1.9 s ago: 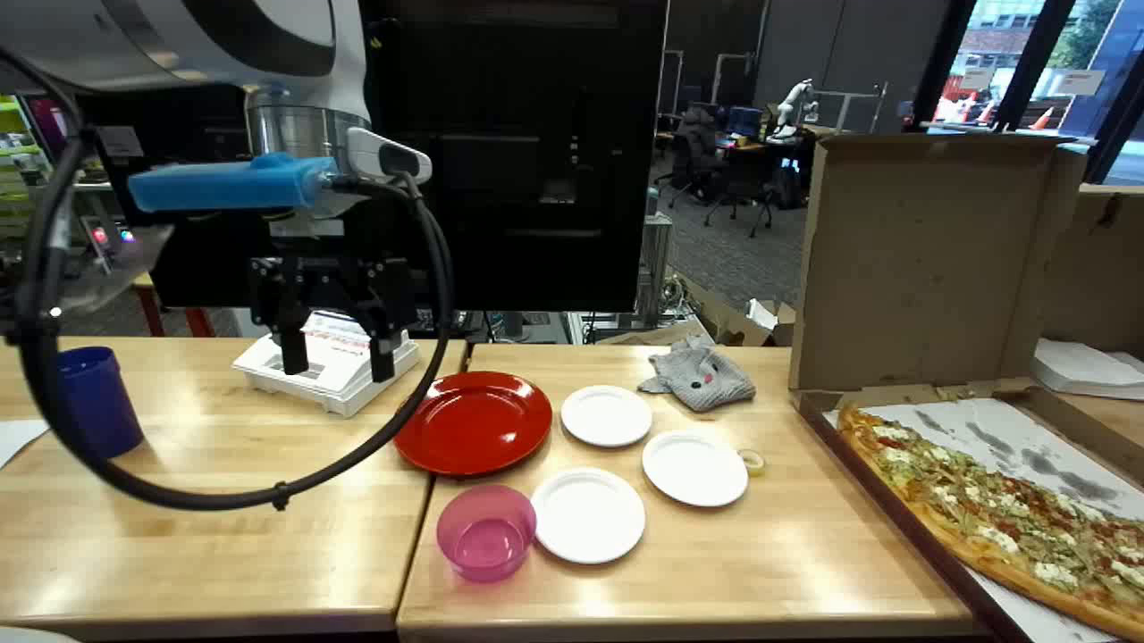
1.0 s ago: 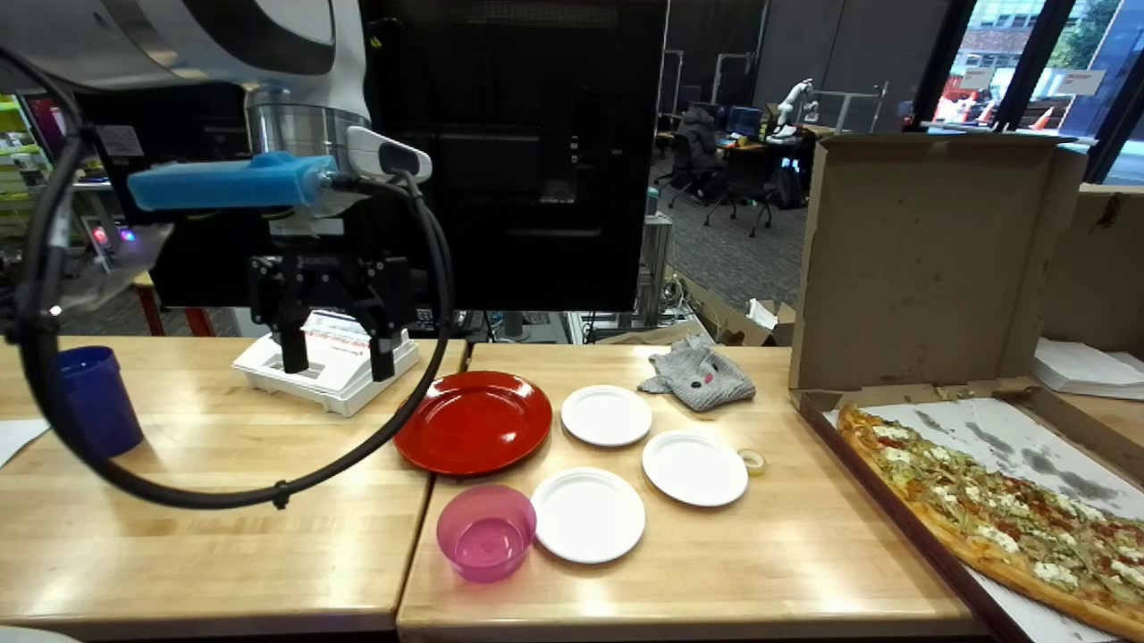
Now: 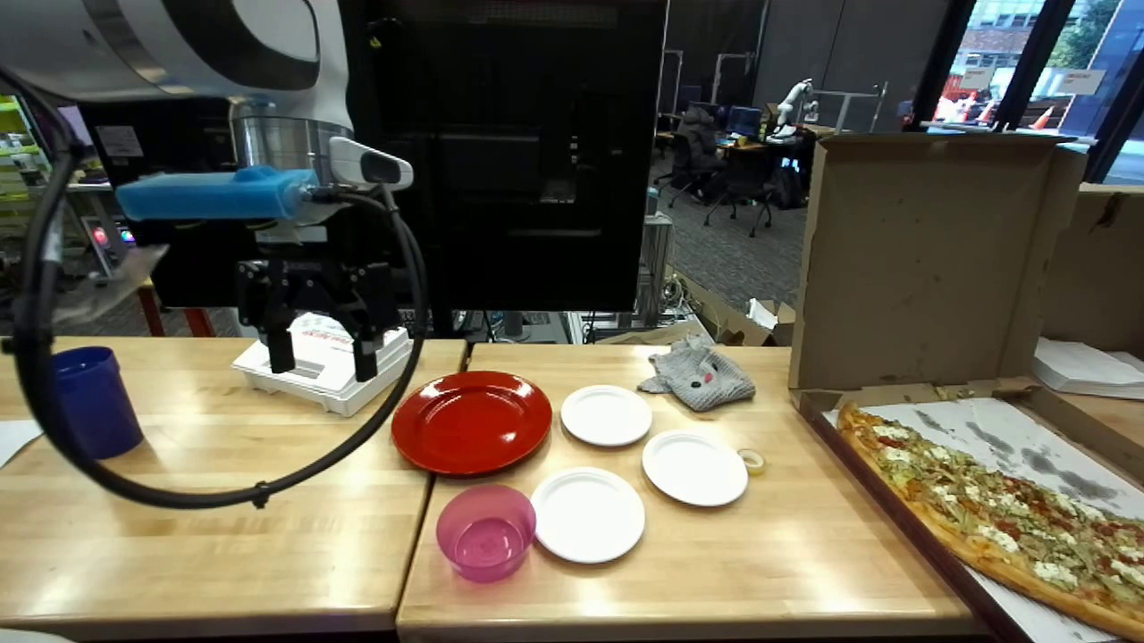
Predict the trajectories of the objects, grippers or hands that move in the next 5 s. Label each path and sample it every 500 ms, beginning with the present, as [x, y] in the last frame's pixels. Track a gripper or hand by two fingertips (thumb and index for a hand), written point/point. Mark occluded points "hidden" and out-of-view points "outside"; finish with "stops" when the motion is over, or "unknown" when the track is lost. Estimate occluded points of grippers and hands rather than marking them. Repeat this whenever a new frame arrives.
gripper: [363, 382]/[287, 374] [294, 397]/[237, 378] [320, 401]/[286, 373] [358, 428]/[339, 391] [402, 459]/[388, 415] [413, 493]/[404, 445] [413, 493]/[404, 445] [426, 498]/[419, 448] [491, 498]/[491, 439] [557, 495]/[561, 430] [576, 514]/[588, 446]

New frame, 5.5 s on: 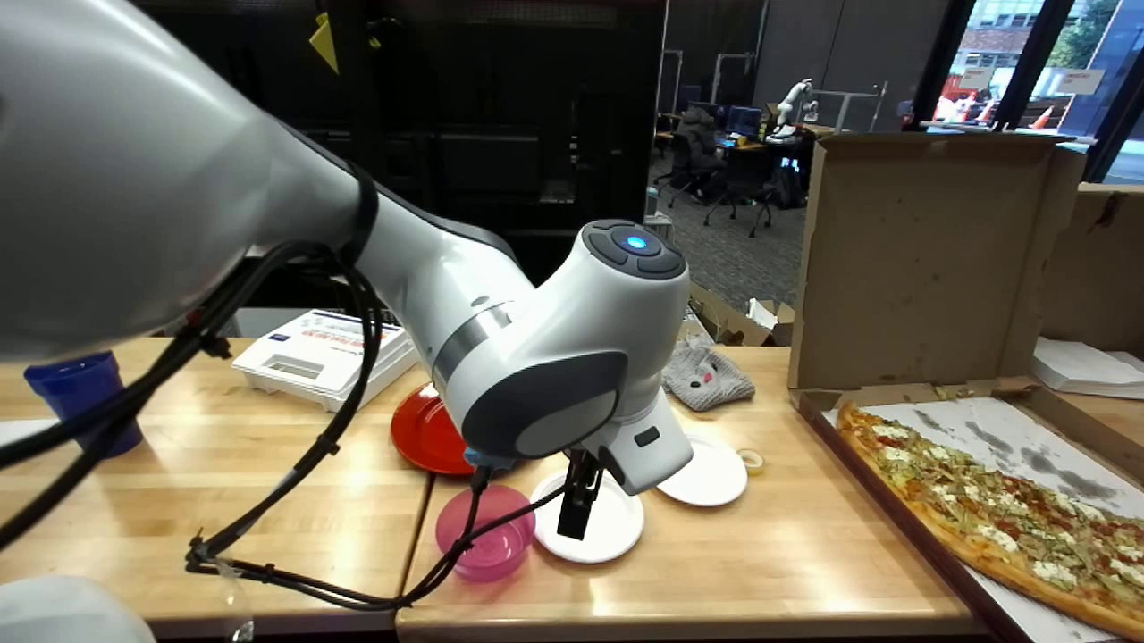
human hand: outside outside outside outside outside outside outside outside outside [1085, 164]/[1070, 158] [1099, 179]/[1089, 175]
gripper: [573, 526]/[589, 458] [573, 526]/[589, 458] [574, 529]/[587, 461] [610, 563]/[611, 488] [616, 574]/[612, 498] [618, 571]/[611, 495] [630, 580]/[622, 504] [621, 568]/[613, 493] [608, 562]/[599, 488] stops

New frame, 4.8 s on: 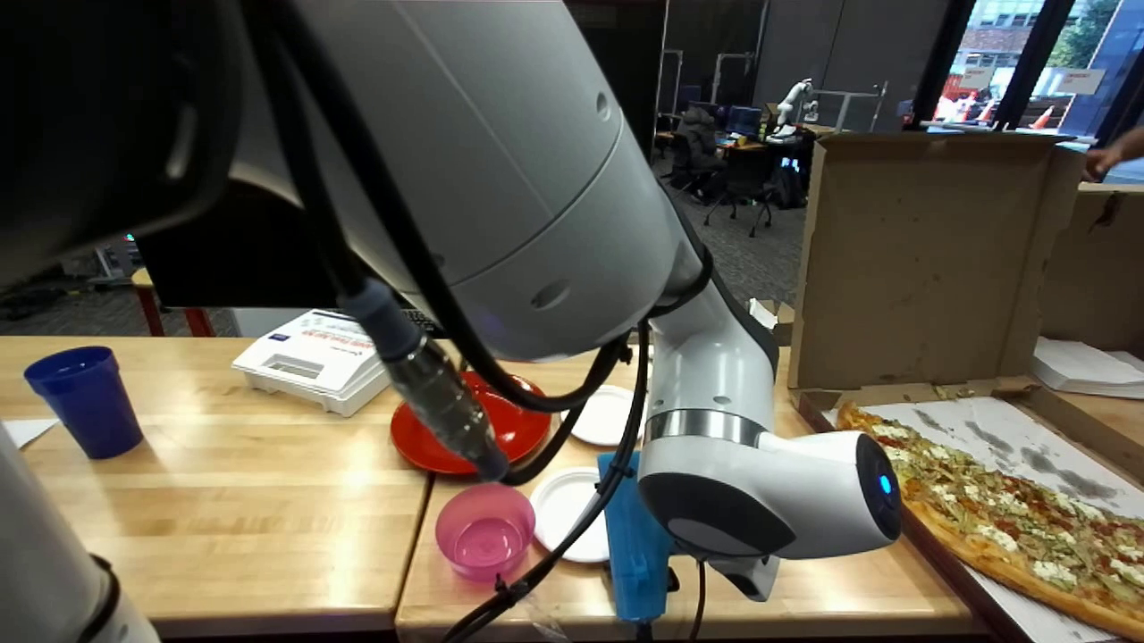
small white plate: [588, 514] [586, 514] [585, 507] [588, 490] [595, 491] [590, 488] [576, 475] hidden hidden [513, 382] [487, 374]
gripper: [607, 565]/[597, 491] [607, 565]/[599, 491] [603, 557]/[596, 499] [599, 535]/[597, 522] [604, 531]/[604, 529] [599, 529]/[599, 527] [588, 509]/[587, 507] [574, 484]/[573, 483] [536, 452]/[536, 451] [513, 392]/[512, 390] [476, 364]/[475, 362]

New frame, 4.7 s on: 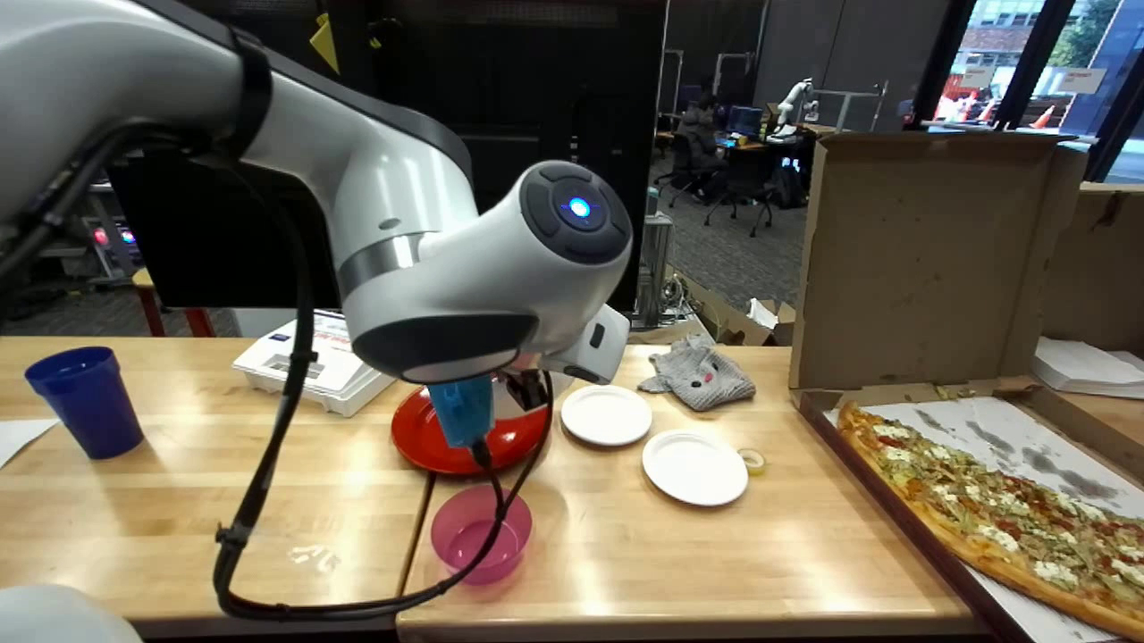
small white plate: [513, 382] [475, 370] [436, 357] [440, 361] [445, 365] [449, 369] [459, 382] [468, 396] [469, 403] [469, 411] [470, 418]
gripper: [502, 377]/[501, 376] [461, 360]/[460, 359] [419, 348]/[418, 347] [417, 347]/[416, 345] [422, 347]/[421, 346] [443, 352]/[443, 351] [463, 371]/[462, 370] [466, 401]/[462, 376] [479, 428]/[469, 374] [505, 449]/[488, 392] [517, 450]/[493, 397]

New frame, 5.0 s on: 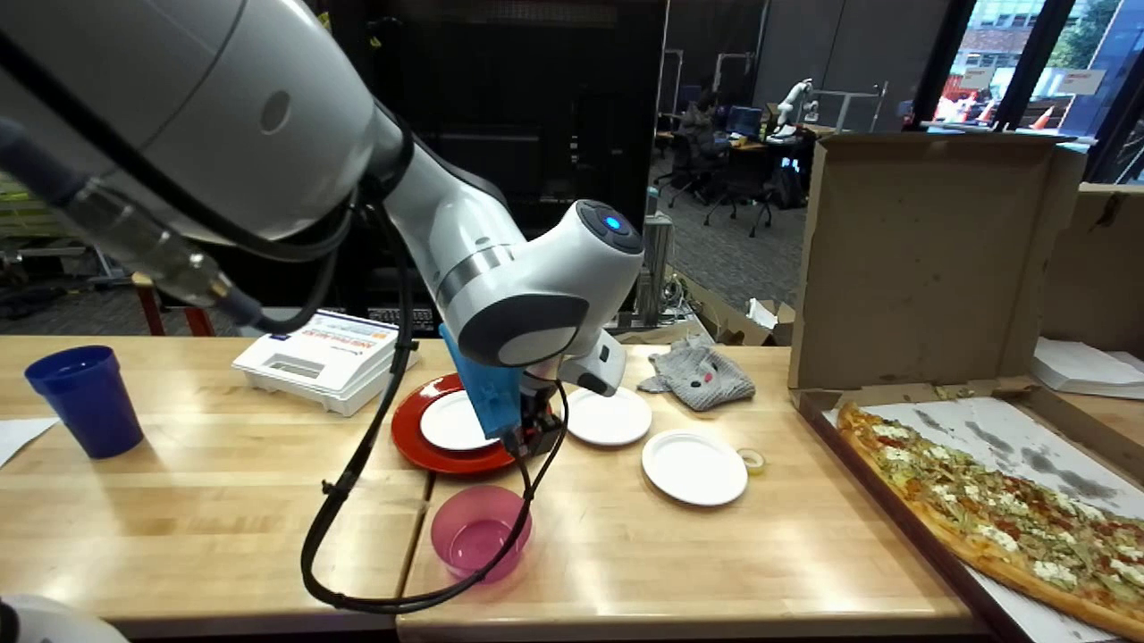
gripper: [517, 450]/[493, 397] [526, 492]/[499, 437] [530, 508]/[502, 452] [528, 510]/[500, 454] [539, 508]/[507, 456] [552, 505]/[513, 457] [571, 530]/[513, 492] [584, 538]/[516, 510] [582, 546]/[511, 525] [571, 544]/[500, 528] [558, 545]/[489, 529]

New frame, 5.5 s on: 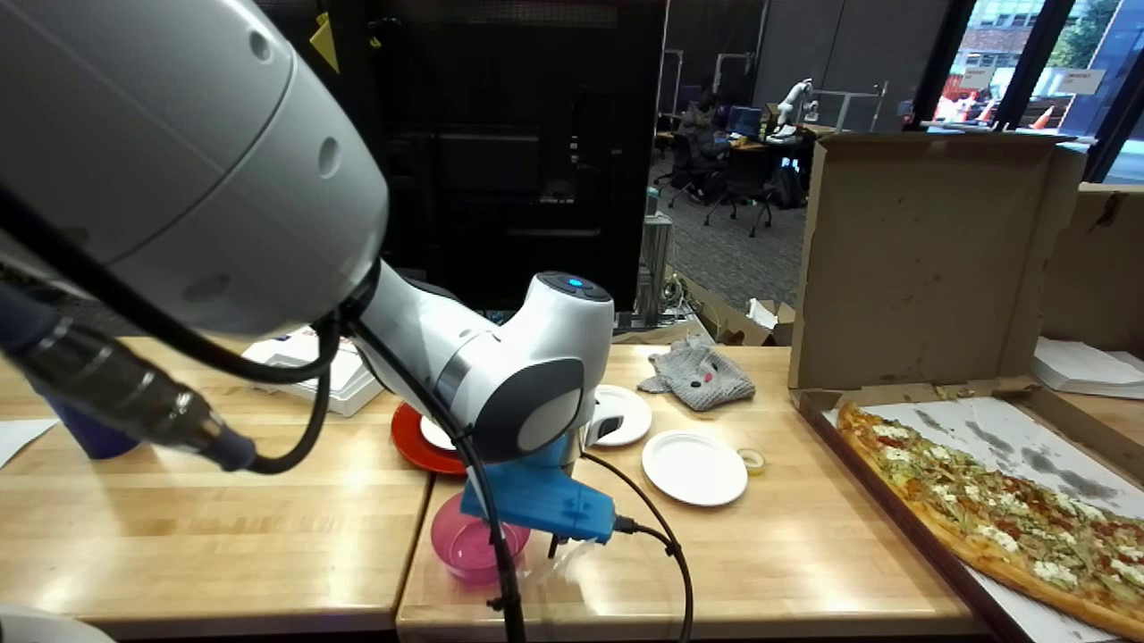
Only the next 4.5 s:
translucent pink bowl: [481, 534] [483, 529] [486, 524] [485, 516] [481, 497] [466, 477] [447, 458] [439, 438] [447, 413] [454, 393]
gripper: [549, 552]/[495, 540] [533, 546]/[519, 543] [530, 536]/[527, 535] [531, 529]/[529, 528] [529, 508]/[527, 507] [519, 486]/[516, 486] [494, 470]/[491, 469] [479, 451]/[476, 450] [486, 421]/[484, 420] [494, 408]/[492, 407]

